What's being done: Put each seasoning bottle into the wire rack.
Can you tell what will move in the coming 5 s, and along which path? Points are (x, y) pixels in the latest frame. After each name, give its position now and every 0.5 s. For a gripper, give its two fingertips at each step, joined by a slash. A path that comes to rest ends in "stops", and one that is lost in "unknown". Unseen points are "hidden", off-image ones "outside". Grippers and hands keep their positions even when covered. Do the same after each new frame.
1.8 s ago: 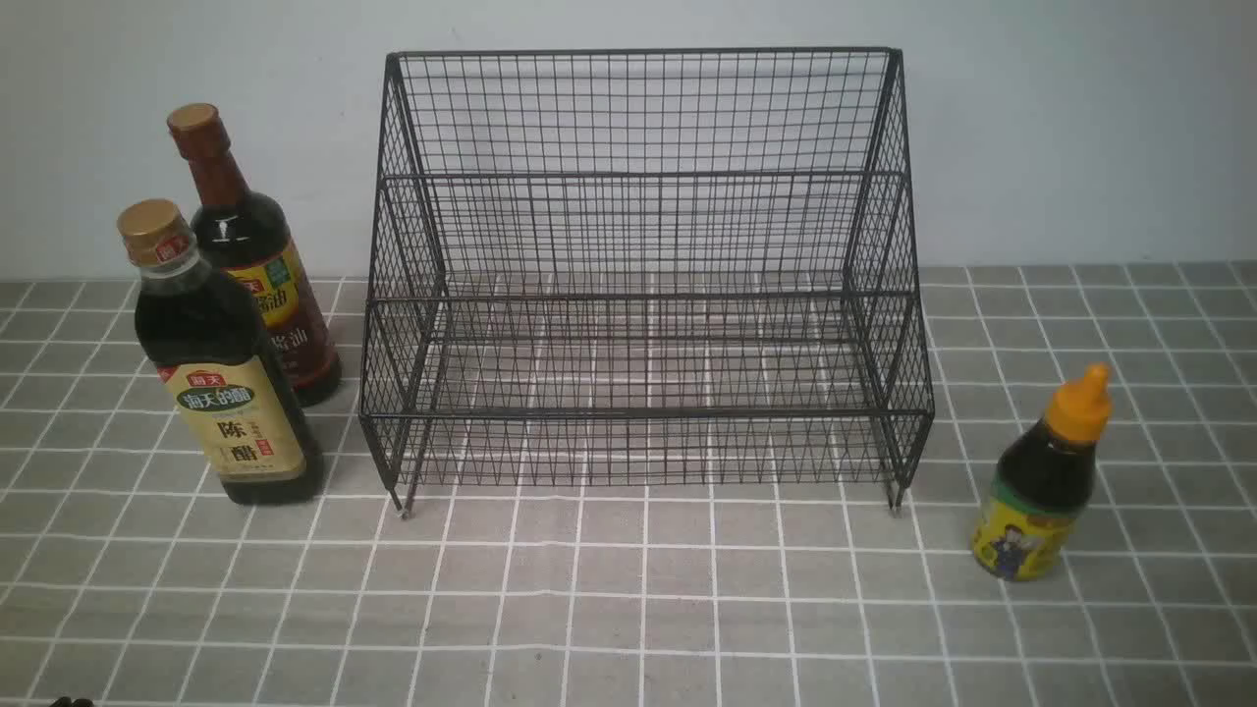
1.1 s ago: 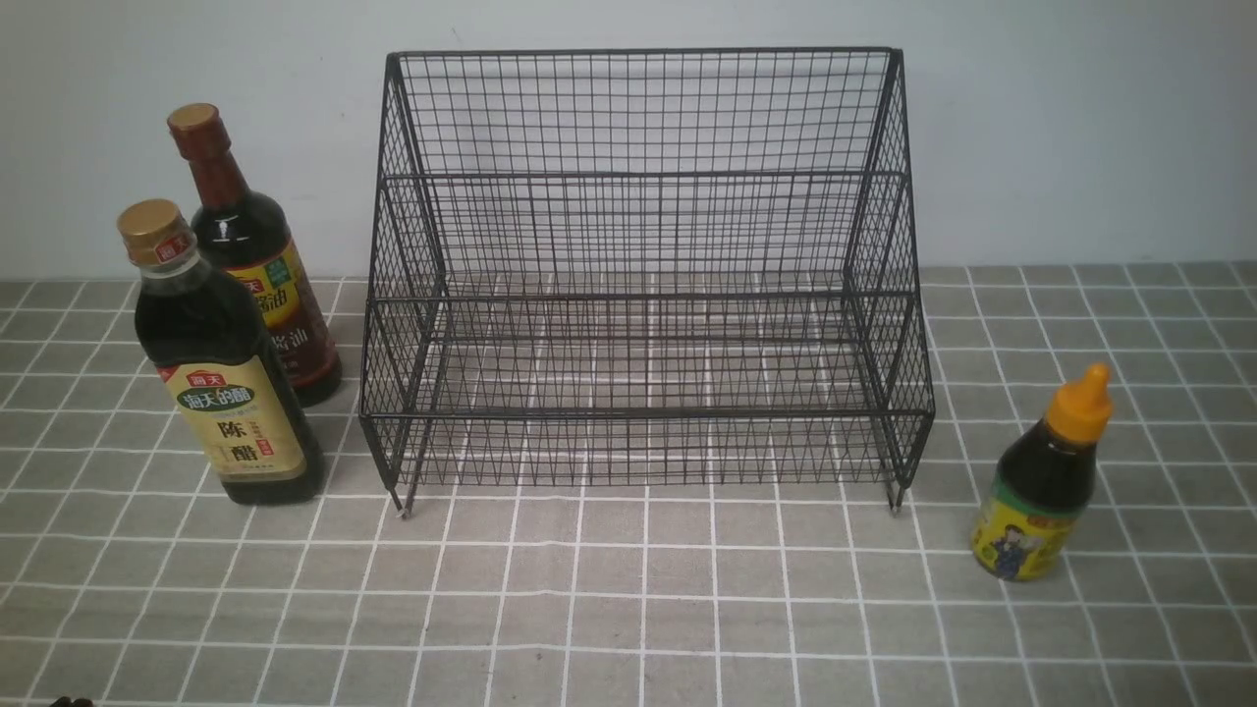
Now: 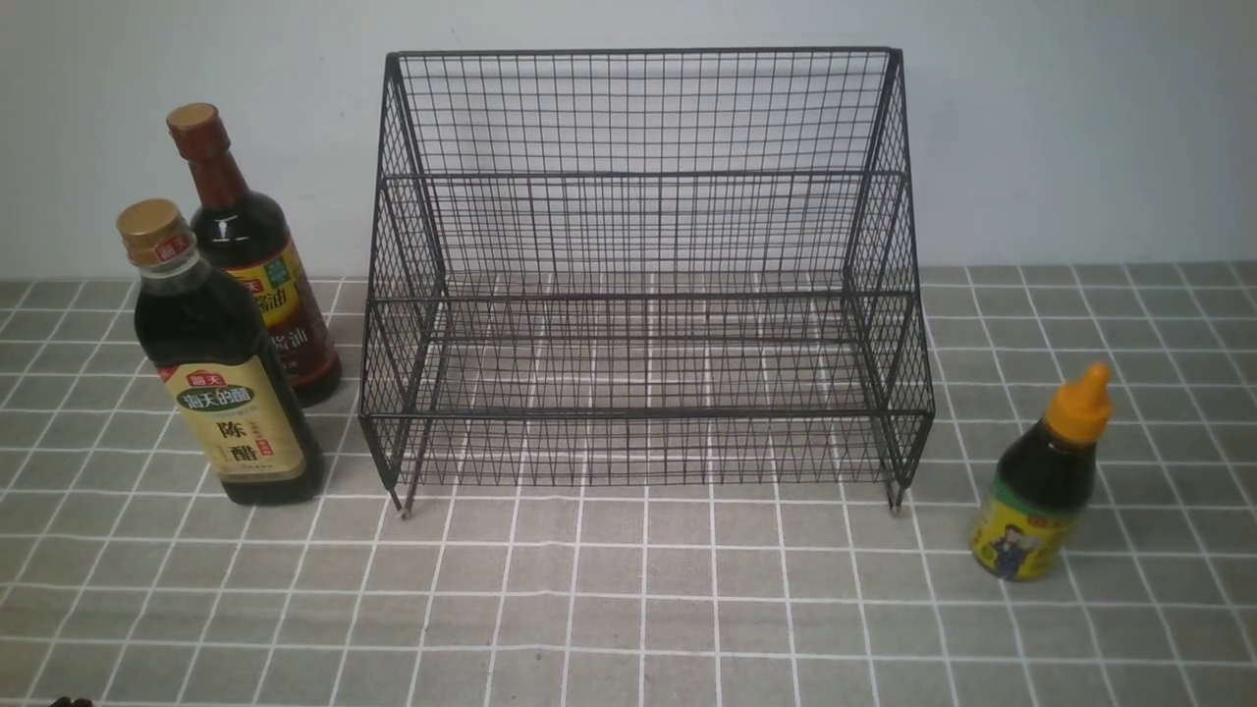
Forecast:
small orange-capped sauce bottle: (1041, 481) (1041, 481) (1041, 481) (1107, 443) (995, 258) (888, 288) (813, 361) stops
robot's right gripper: outside (1164, 350)/(1243, 347) (1039, 408)/(1128, 402) (1103, 387)/(1154, 380) (1026, 103)/(1082, 87) (808, 236)/(852, 218) (784, 306)/(830, 287) (946, 8)/outside outside outside outside

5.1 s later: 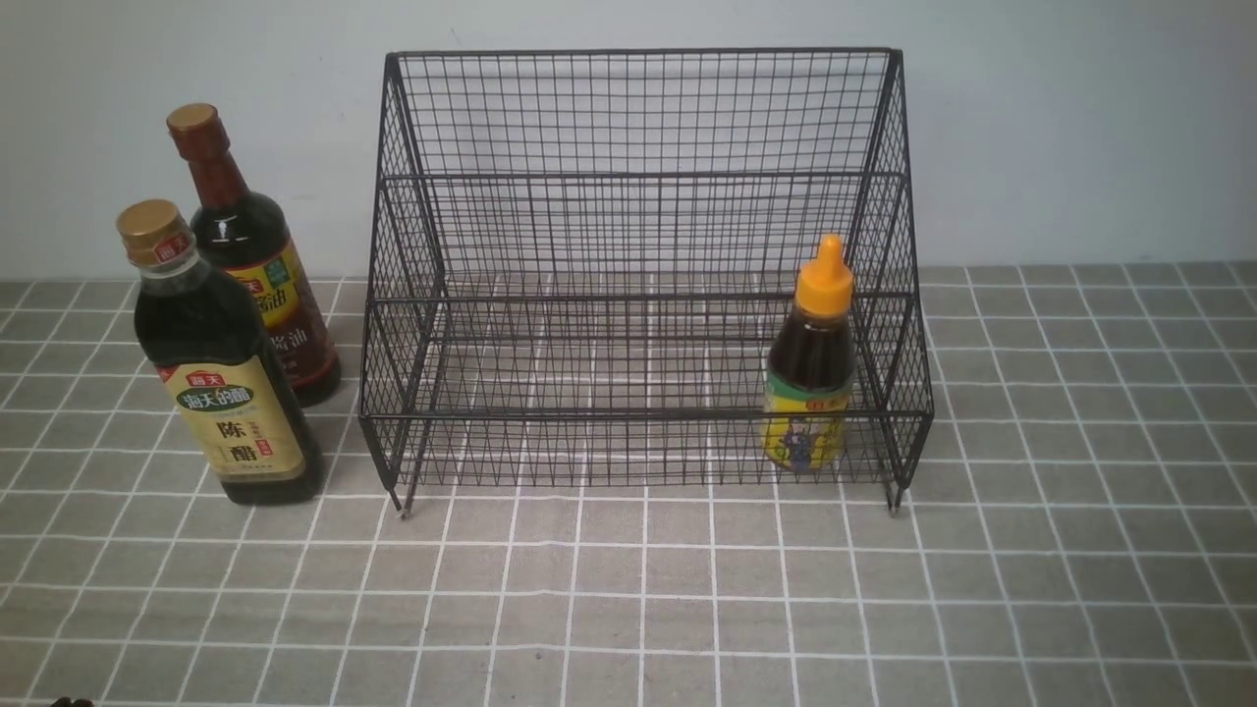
vinegar bottle with beige label: (222, 363) (222, 363) (222, 363) (222, 363) (222, 363) (222, 363) (222, 363) (222, 363) (231, 200) (321, 113) (458, 168)
robot's left gripper: outside outside outside outside outside outside (27, 140)/(149, 127) (108, 182)/(167, 175) outside outside outside

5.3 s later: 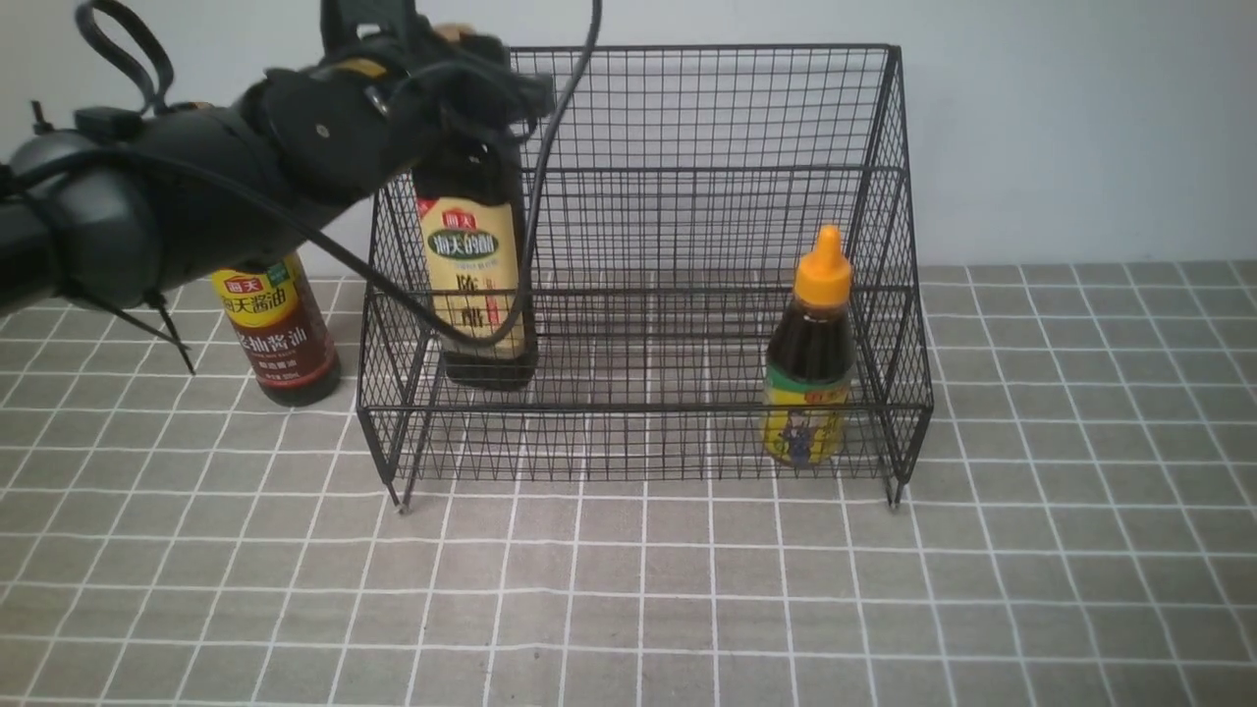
vinegar bottle with beige label: (473, 226) (489, 243) (493, 242) (498, 242) (502, 241) stops
robot's left gripper: outside outside outside outside/(507, 7) (483, 6)/(530, 24) (477, 25)/(517, 46) (481, 13)/(521, 31) outside/(522, 0) outside (398, 188)/(398, 188) (488, 212)/(488, 212)

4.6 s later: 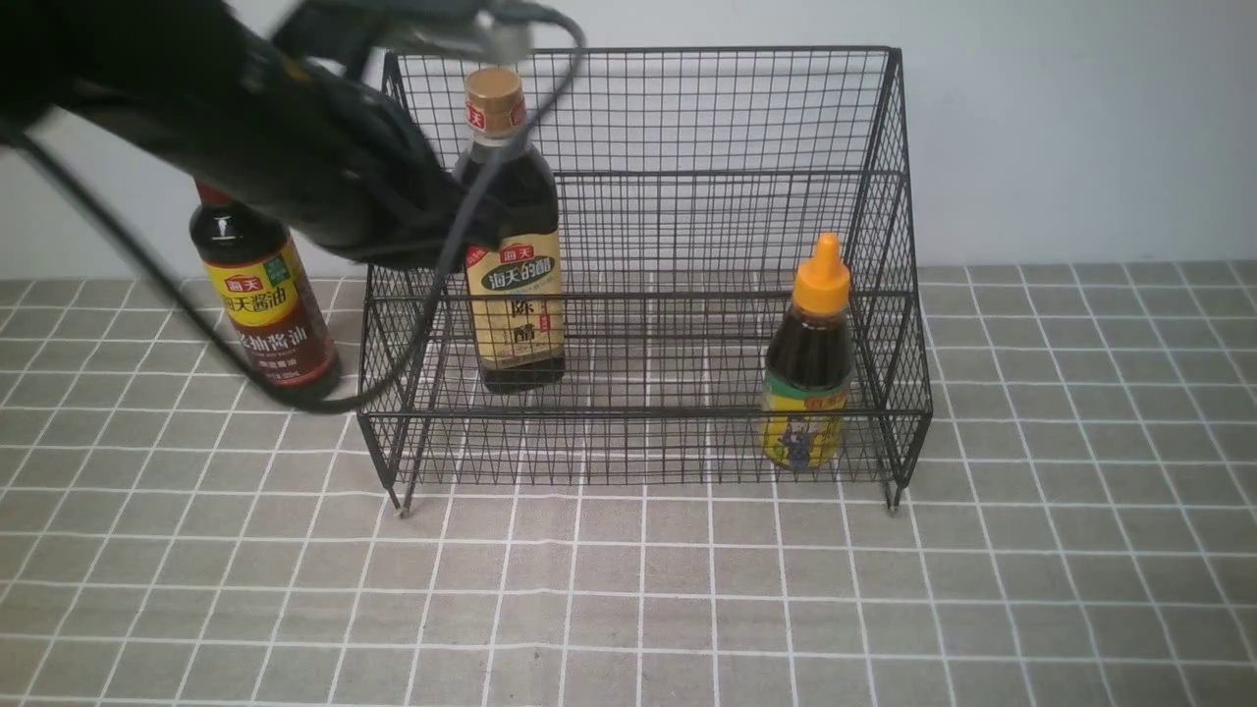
soy sauce bottle with red and yellow label: (257, 269) (257, 269) (257, 269) (257, 269) (257, 269) (257, 269) (257, 269) (257, 269) (251, 270) (191, 200) (229, 66)
robot's left gripper: (447, 197)/(447, 197) (489, 215)/(489, 215) (474, 228)/(474, 228) (149, 98)/(149, 98) outside (125, 42)/(235, 54) (100, 50)/(209, 64) (87, 73)/(195, 78) (152, 125)/(223, 126) (89, 56)/(140, 55) outside

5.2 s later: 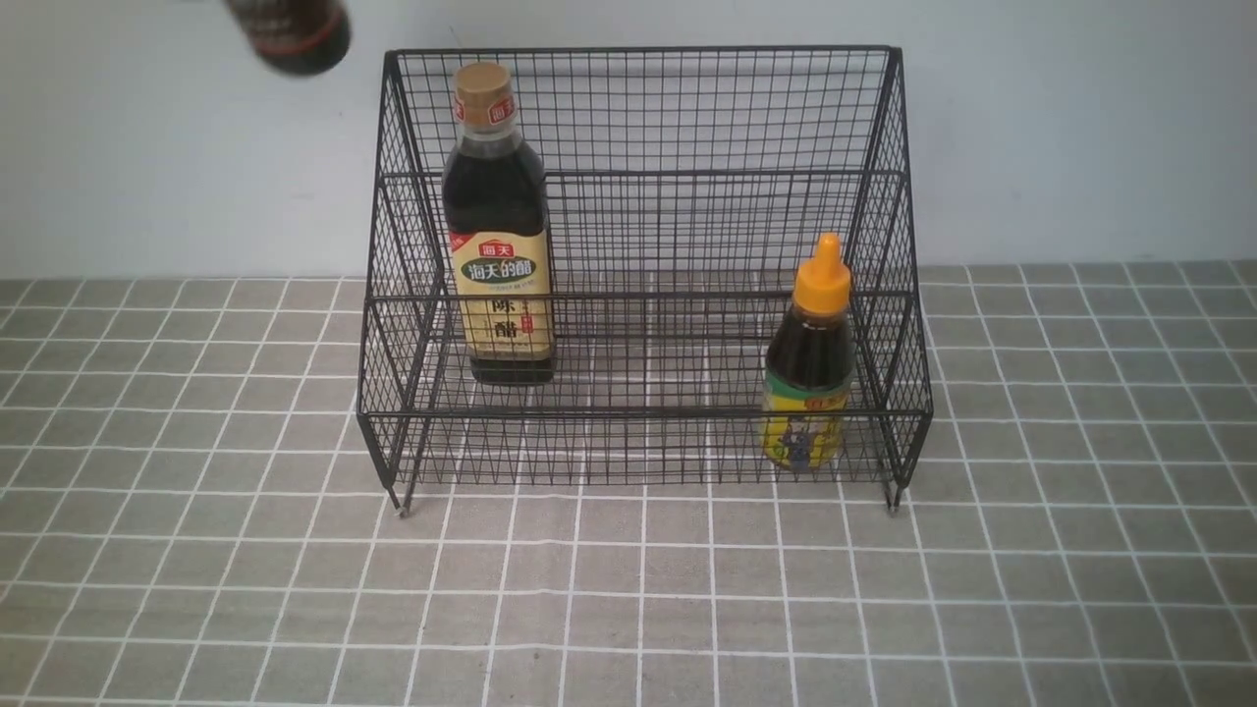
soy sauce bottle with red and yellow label: (275, 8) (376, 10) (415, 29) (426, 75) (436, 126) (448, 169) stops

